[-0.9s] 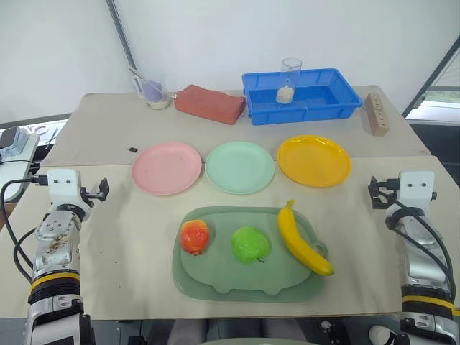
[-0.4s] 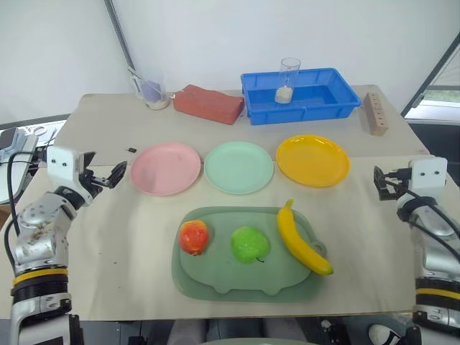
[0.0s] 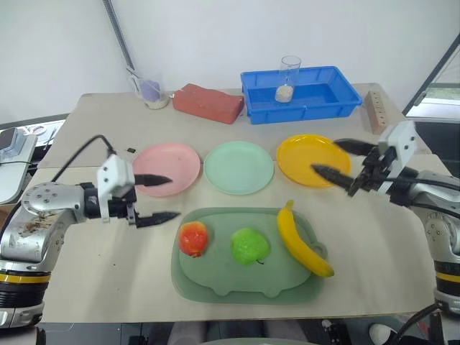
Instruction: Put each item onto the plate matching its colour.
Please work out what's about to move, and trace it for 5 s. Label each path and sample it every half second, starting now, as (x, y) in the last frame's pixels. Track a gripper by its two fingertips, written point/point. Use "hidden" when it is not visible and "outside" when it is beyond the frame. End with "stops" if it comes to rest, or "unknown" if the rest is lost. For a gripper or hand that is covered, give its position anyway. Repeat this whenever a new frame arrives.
red pomegranate: (194, 237) (198, 236) (203, 231) (199, 217) (164, 164) (152, 155) (166, 161) (171, 167) (175, 172) (177, 174) (178, 174)
left gripper: (180, 213)/(172, 180) (195, 257)/(199, 221) (206, 248)/(209, 218) (207, 231)/(206, 205) (177, 173)/(163, 153) (167, 158)/(147, 147) (186, 169)/(168, 157) (206, 207)/(203, 186) (227, 245)/(239, 214) (242, 261)/(259, 227) (249, 260)/(266, 226)
right gripper: (311, 166)/(333, 142) (270, 234)/(270, 191) (267, 233)/(267, 190) (260, 222)/(262, 179) (239, 179)/(247, 140) (226, 170)/(240, 133) (233, 172)/(246, 137) (256, 200)/(268, 164) (280, 227)/(289, 191) (289, 241)/(298, 205) (290, 248)/(298, 210)

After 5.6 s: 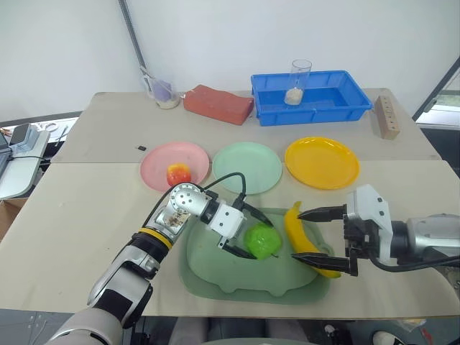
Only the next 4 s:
red pomegranate: (179, 175) (176, 175) (179, 178) hidden hidden (172, 178) stops
green apple: (262, 241) (258, 236) (241, 144) (233, 149) (224, 154) (223, 154) (221, 154) stops
yellow banana: (303, 247) (303, 247) (303, 247) (302, 246) (300, 244) (297, 239) (304, 205) (317, 151) (315, 158)
left gripper: (257, 259)/(273, 226) (253, 251)/(267, 224) (251, 152)/(239, 130) (243, 178)/(238, 152) (234, 211)/(241, 177) (235, 239)/(251, 201) (248, 213)/(254, 176) (265, 161)/(253, 129) (248, 165)/(234, 135)
right gripper: (291, 255)/(298, 216) (290, 251)/(296, 212) (273, 187)/(293, 157) (277, 203)/(298, 178) (286, 231)/(305, 208) (288, 242)/(302, 229) (296, 209)/(308, 193) (305, 152)/(317, 129) (308, 147)/(330, 124)

